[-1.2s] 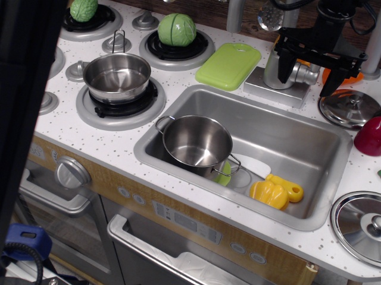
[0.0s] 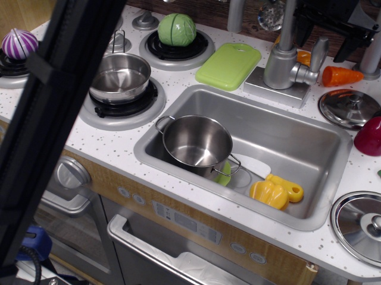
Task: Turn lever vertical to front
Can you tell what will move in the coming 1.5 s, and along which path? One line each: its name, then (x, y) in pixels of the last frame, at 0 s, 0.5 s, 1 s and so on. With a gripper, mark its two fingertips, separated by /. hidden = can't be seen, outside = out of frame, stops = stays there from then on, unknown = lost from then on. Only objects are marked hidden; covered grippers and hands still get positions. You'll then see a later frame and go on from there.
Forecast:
silver faucet lever: (316, 62) (316, 64) (313, 72) (310, 81)
black robot gripper: (298, 47)/(336, 62) (308, 52)/(333, 62) (303, 68)/(326, 77) (297, 84)/(319, 91)

